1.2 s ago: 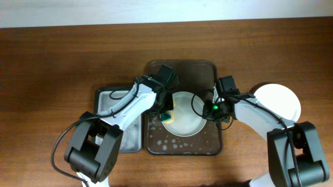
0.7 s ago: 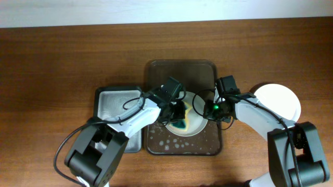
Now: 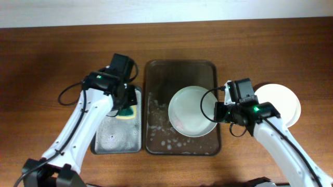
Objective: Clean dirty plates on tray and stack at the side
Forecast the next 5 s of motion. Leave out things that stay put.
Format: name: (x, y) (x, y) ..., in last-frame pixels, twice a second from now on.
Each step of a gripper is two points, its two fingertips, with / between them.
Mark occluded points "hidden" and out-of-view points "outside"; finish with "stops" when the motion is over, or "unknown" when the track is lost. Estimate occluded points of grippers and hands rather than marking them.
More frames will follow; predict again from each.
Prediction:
white plate: (193, 111) (196, 113) (192, 106) (194, 105) (195, 104) (193, 105) (235, 105) (275, 106) stops
green and yellow sponge: (126, 111) (117, 125) stops
robot's left gripper: (126, 102)/(126, 102) (106, 112)/(126, 107) (102, 114)/(128, 107) stops
robot's right gripper: (217, 112)/(217, 112) (223, 113)/(223, 113) (213, 106)/(213, 106) (216, 105)/(216, 105) (221, 102)/(221, 102) (221, 106)/(221, 106) (278, 98)/(278, 98) (283, 98)/(291, 110) (218, 108)/(233, 108) (211, 115)/(235, 115) (229, 118)/(260, 101)

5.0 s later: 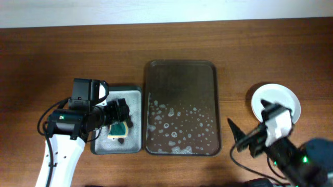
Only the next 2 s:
robot's left gripper: (102, 116)/(128, 109) (102, 116)/(128, 109) (102, 116)/(128, 109) (87, 105)/(119, 111) (97, 113)/(126, 119)
robot's right gripper: (231, 120)/(262, 103) (226, 118)/(254, 109) stops

